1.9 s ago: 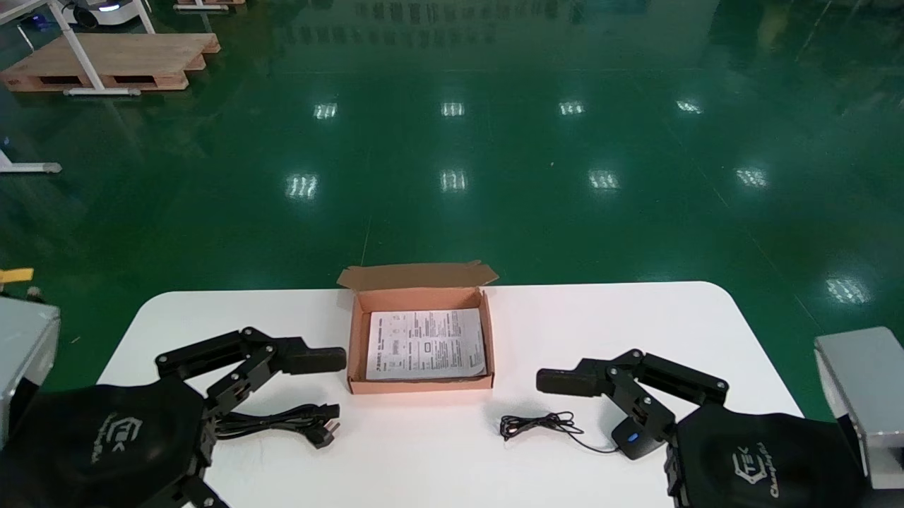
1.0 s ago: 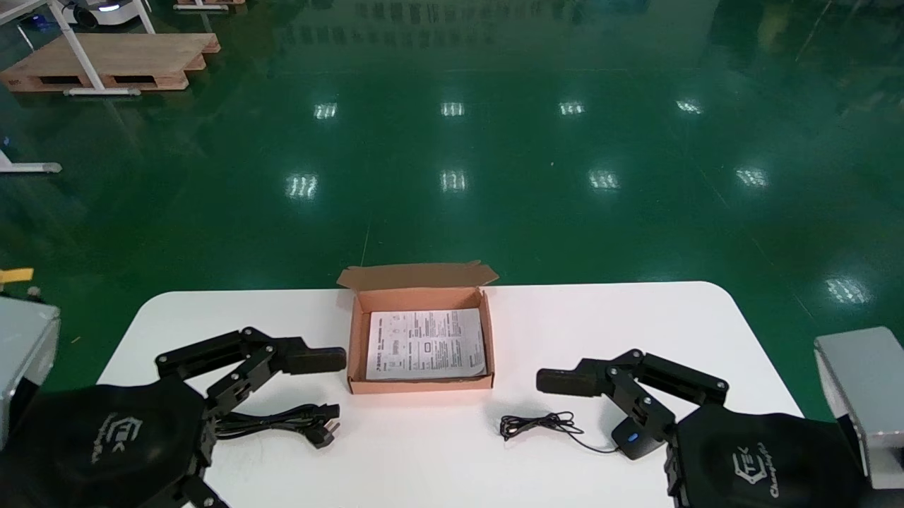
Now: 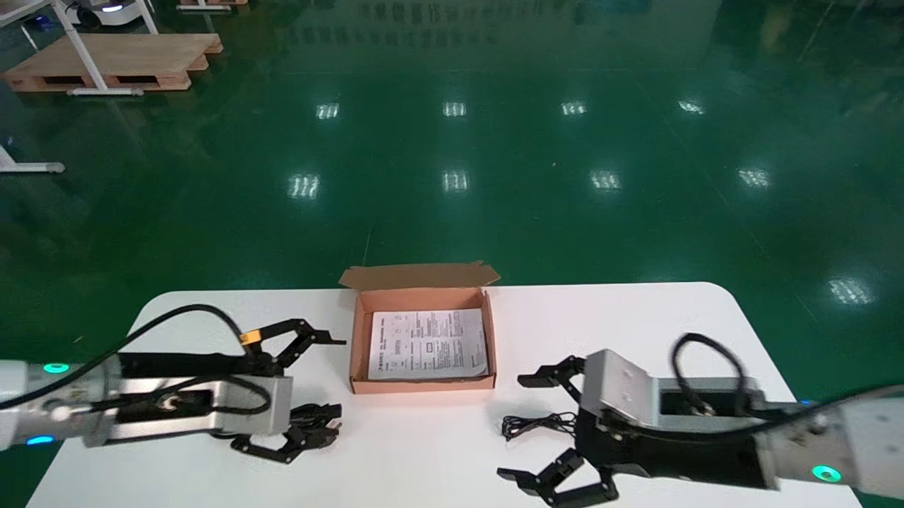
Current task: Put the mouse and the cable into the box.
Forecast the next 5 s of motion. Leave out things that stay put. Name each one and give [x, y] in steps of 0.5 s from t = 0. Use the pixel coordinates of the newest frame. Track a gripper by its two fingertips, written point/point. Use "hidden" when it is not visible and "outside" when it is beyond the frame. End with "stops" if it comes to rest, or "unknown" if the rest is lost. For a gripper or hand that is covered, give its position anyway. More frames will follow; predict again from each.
black power cable: [275, 425] [275, 425] [275, 425] [275, 425] [275, 425] [275, 425] [275, 425] [275, 425] [277, 423] [277, 421] [294, 332]
black wired mouse: hidden hidden [644, 430] [644, 430] [644, 430] [644, 430] [644, 430] [644, 430] [644, 430] [643, 432] [627, 342]
robot's left gripper: [321, 442]/[329, 372] [311, 440]/[323, 380] [265, 446]/[280, 392] [270, 446]/[283, 392] [271, 446]/[284, 392] [271, 446]/[284, 392] [271, 445]/[284, 393] [274, 440]/[284, 397] [279, 429]/[284, 408] [281, 420]/[282, 414] [281, 340]/[282, 335]
robot's right gripper: [517, 482]/[531, 409] [522, 495]/[534, 427] outside/[543, 453] [532, 502]/[544, 438] [526, 457]/[534, 403] [536, 456]/[543, 403] [535, 455]/[542, 404] [534, 450]/[540, 408] [533, 439]/[536, 418] [534, 431]/[535, 425] [581, 312]/[582, 308]

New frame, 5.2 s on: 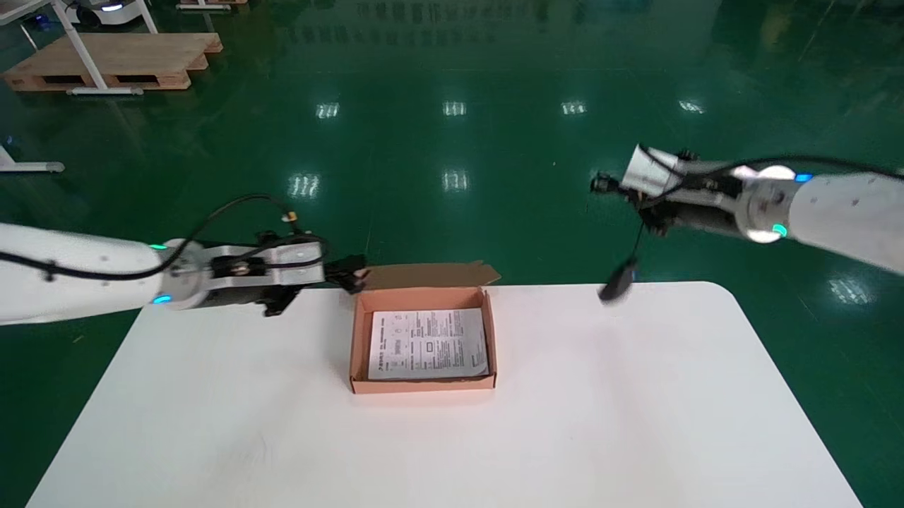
black power cable: [305, 274] [386, 283] [427, 317] [426, 325] [425, 332] stops
black wired mouse: [617, 281] [626, 262] [607, 193] [606, 214] [605, 234] [544, 280] [443, 343] [385, 371] [392, 346] [402, 344] [410, 352]
robot's left gripper: [327, 303]/[327, 298] [417, 297]/[416, 292] [425, 309]/[425, 305] [425, 310]/[425, 305] [407, 299]/[409, 286] [308, 242]/[299, 211] [294, 243]/[280, 199] stops
robot's right gripper: [604, 226]/[606, 222] [616, 134]/[618, 129] [616, 133]/[618, 129] [617, 134]/[618, 129] [605, 138]/[607, 133] [524, 172]/[525, 168] [421, 232]/[422, 227] [370, 278]/[370, 273] [371, 260]/[371, 255] [399, 290]/[400, 285] [413, 284]/[414, 277]

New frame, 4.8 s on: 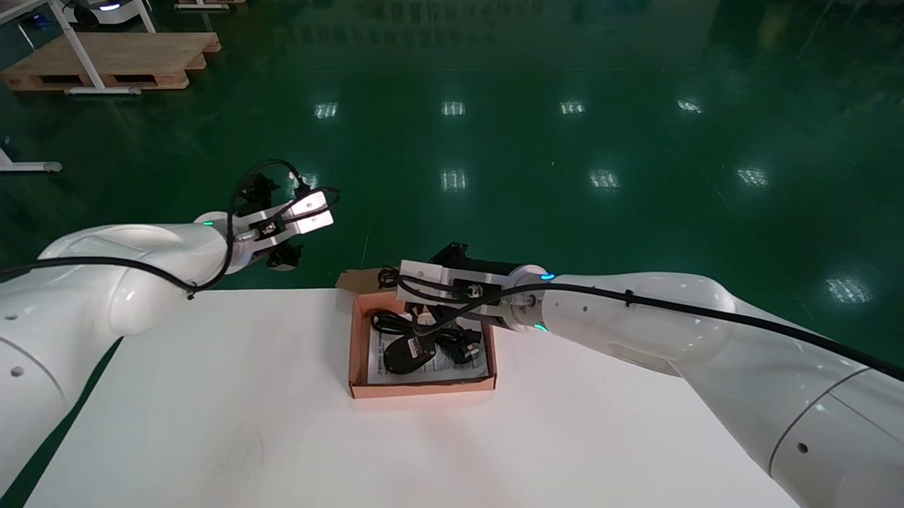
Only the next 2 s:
robot's left gripper: [294, 244]/[279, 198] [295, 251]/[279, 205] [316, 319]/[292, 278] [354, 367]/[327, 328] [377, 389]/[353, 339]
robot's right gripper: [414, 283]/[414, 278] [411, 291]/[413, 278] [402, 334]/[414, 300] [409, 362]/[435, 309] [449, 392]/[477, 321]

